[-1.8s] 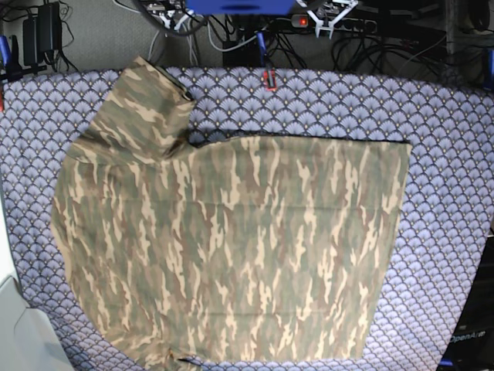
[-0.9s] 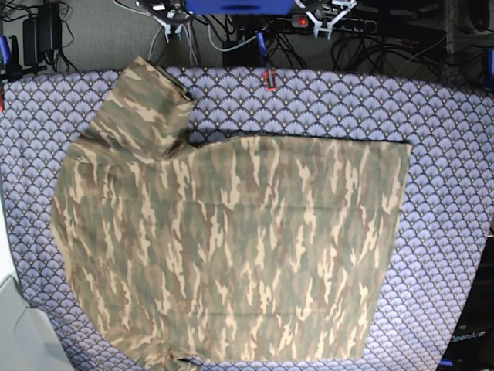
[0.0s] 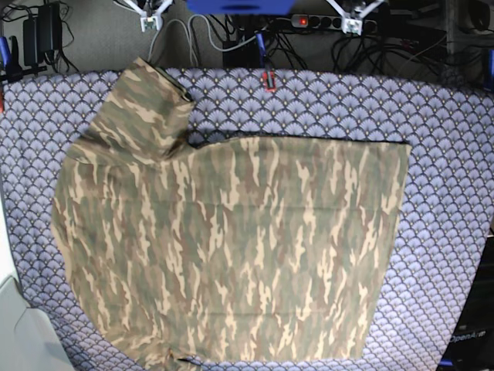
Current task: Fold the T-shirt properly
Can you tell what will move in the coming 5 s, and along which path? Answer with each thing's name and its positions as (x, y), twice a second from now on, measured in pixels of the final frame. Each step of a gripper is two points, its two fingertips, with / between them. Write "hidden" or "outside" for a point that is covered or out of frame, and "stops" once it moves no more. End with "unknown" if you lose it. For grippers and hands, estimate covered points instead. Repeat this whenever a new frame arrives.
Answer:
robot's left gripper: (340, 14)/(340, 14) (373, 35)/(372, 35) (413, 92)/(399, 93) (445, 113)/(428, 118) (450, 113)/(433, 118) (452, 112)/(436, 117) (453, 111)/(436, 117) (454, 131)/(438, 137) (443, 149)/(430, 158) (419, 158)/(405, 166) (413, 148)/(401, 156)
robot's right gripper: (167, 10)/(165, 10) (154, 33)/(153, 33) (108, 103)/(106, 103) (136, 115)/(121, 119) (108, 110)/(90, 112) (117, 88)/(101, 88) (136, 92)/(122, 92) (132, 87)/(131, 87) (133, 87)/(131, 87) (146, 87)/(145, 87) (147, 87)/(145, 87)

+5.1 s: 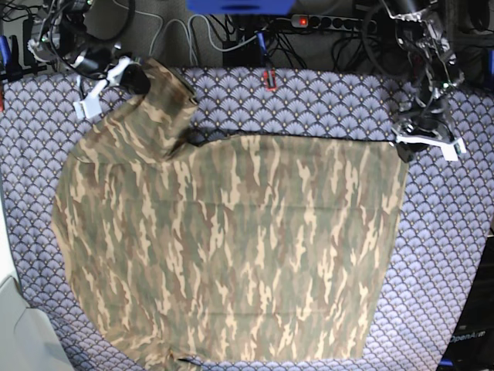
camouflage T-shirt: (222, 237) (222, 237) (226, 230) (232, 222) (236, 227) (239, 233) (239, 241) (239, 244) (239, 250) (239, 252) (239, 254)
robot's left gripper: (415, 149)/(403, 158) (402, 151)/(398, 154) (406, 140)/(405, 141) (421, 122)/(420, 122) (453, 139)/(452, 140) (434, 177)/(433, 178) (431, 210)/(430, 210) (412, 234)/(411, 234) (416, 238)/(415, 239) (424, 253)/(423, 253) (424, 251)/(421, 252)
robot's right gripper: (147, 87)/(145, 87) (145, 87)/(144, 87) (138, 86)/(136, 86) (126, 74)/(124, 75) (105, 107)/(103, 107) (99, 172)/(97, 172) (104, 198)/(102, 199) (114, 229)/(112, 229) (111, 247)/(110, 247) (116, 259)/(114, 259) (118, 255)/(116, 256)

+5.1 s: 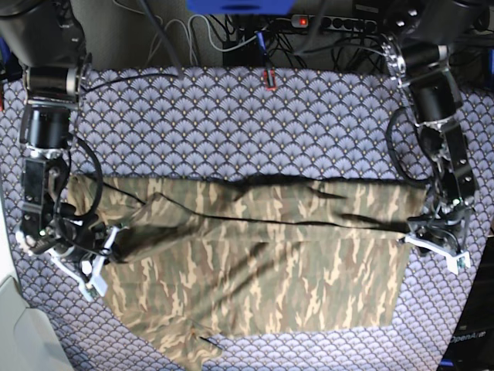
robot's left gripper: (428, 250)/(418, 254) (439, 228)/(420, 234) (450, 185)/(433, 194) (439, 186)/(424, 196) (422, 192)/(407, 200) (415, 198)/(414, 199) stops
robot's right gripper: (118, 254)/(113, 257) (88, 238)/(71, 242) (87, 175)/(69, 182) (94, 163)/(76, 170) (89, 159)/(71, 166) (84, 160)/(66, 166) (78, 165)/(56, 172) (85, 170)/(65, 175) (96, 182)/(75, 188) (95, 183)/(75, 187) (76, 182)/(75, 182)

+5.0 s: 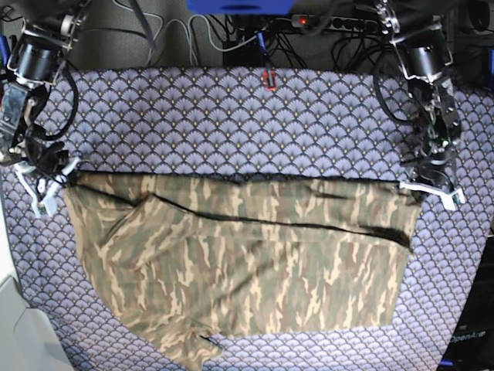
camouflage T-shirt: (238, 253) (240, 235) (245, 204) (244, 186) stops
robot's left gripper: (416, 196)/(414, 197) (427, 174)/(426, 175) (443, 138)/(441, 138) (440, 122)/(439, 123) (440, 122)/(439, 122) (447, 118)/(433, 123) (447, 117)/(434, 122) (448, 117)/(435, 122) (448, 119)/(435, 124) (448, 123)/(435, 127) (451, 116)/(438, 120)
robot's right gripper: (75, 182)/(73, 182) (74, 156)/(72, 156) (77, 120)/(75, 121) (63, 103)/(61, 103) (67, 100)/(61, 102) (41, 103)/(20, 106) (106, 103)/(89, 111) (106, 123)/(104, 124) (126, 107)/(124, 109) (156, 120)/(153, 121) (128, 215)/(125, 217)

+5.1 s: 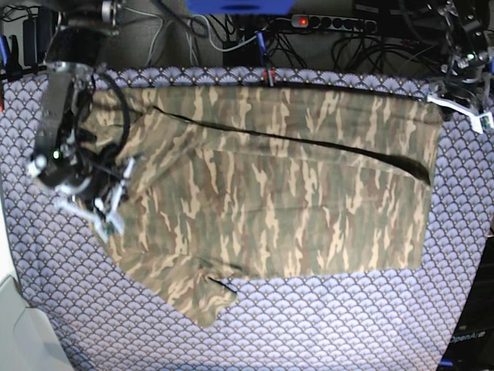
robot's left gripper: (454, 115)/(441, 120) (461, 154)/(448, 160) (458, 251)/(445, 257) (414, 256)/(400, 260) (433, 260)/(420, 265) (429, 231)/(416, 236) (430, 227)/(417, 232) (431, 229)/(417, 234) (433, 258)/(419, 263) (425, 239)/(412, 244) (426, 233)/(413, 239)
robot's right gripper: (125, 199)/(123, 200) (147, 179)/(144, 182) (126, 275)/(118, 279) (141, 279)/(126, 285) (125, 275)/(109, 276) (118, 267)/(102, 267) (114, 254)/(98, 254) (128, 249)/(113, 250) (122, 249)/(119, 249) stops

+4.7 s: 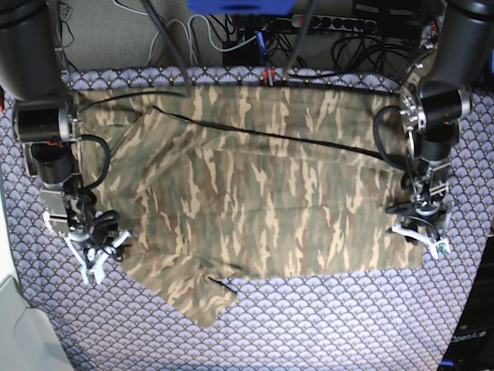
camouflage T-shirt: (244, 185) (244, 185) (244, 185) (244, 185) (244, 184) (246, 172) (246, 160) (246, 149) (246, 141) (243, 136) (242, 134)
robot's left gripper: (426, 237)/(413, 242) (422, 231)/(410, 236) (409, 233)/(407, 234) (408, 233)/(407, 233) (408, 237)/(407, 237) (437, 224)/(436, 224) (440, 209)/(439, 210) (458, 195)/(457, 195) (458, 176)/(457, 177) (450, 146)/(449, 147) (446, 140)/(444, 140)
robot's right gripper: (123, 249)/(120, 249) (123, 249)/(120, 249) (123, 249)/(120, 249) (129, 243)/(126, 244) (125, 245)/(122, 246) (114, 231)/(111, 232) (106, 194)/(104, 195) (93, 169)/(91, 170) (96, 138)/(94, 139) (90, 127)/(88, 128) (83, 116)/(81, 117)

